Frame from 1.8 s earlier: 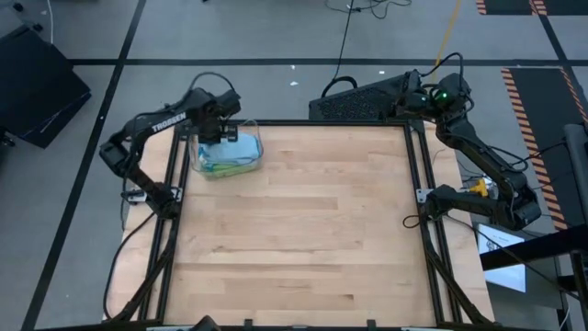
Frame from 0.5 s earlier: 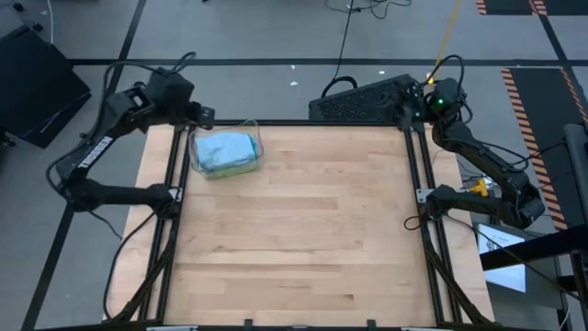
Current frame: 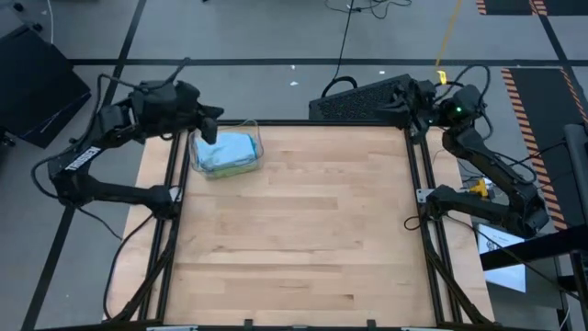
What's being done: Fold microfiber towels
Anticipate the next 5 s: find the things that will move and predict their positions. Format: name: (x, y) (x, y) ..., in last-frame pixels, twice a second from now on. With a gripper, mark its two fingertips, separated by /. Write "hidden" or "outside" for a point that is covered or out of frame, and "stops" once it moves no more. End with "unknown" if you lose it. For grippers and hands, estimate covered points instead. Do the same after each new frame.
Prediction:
robot's left gripper: (224, 110)/(225, 110) (258, 136)/(258, 136) (258, 164)/(258, 165) (261, 175)/(261, 175) (263, 184)/(263, 184) (254, 190)/(254, 190) (246, 191)/(246, 191) (242, 187)/(242, 187) stops
robot's right gripper: (375, 110)/(375, 110) (380, 120)/(380, 120) (373, 143)/(373, 143) (367, 163)/(367, 163) (361, 177)/(361, 177) (360, 185)/(360, 185) (362, 185)/(362, 185) (366, 191)/(366, 191) (371, 201)/(371, 201) stops

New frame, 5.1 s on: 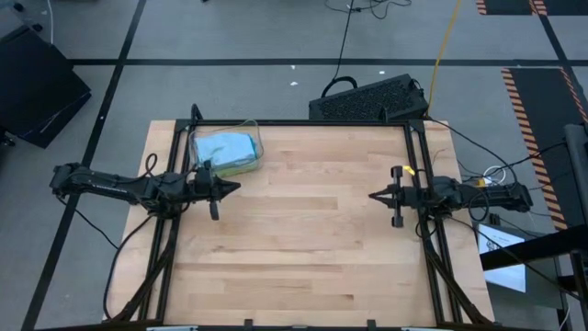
robot's left gripper: (241, 186)/(241, 186) (241, 191)/(241, 191) (235, 188)/(235, 188) stops

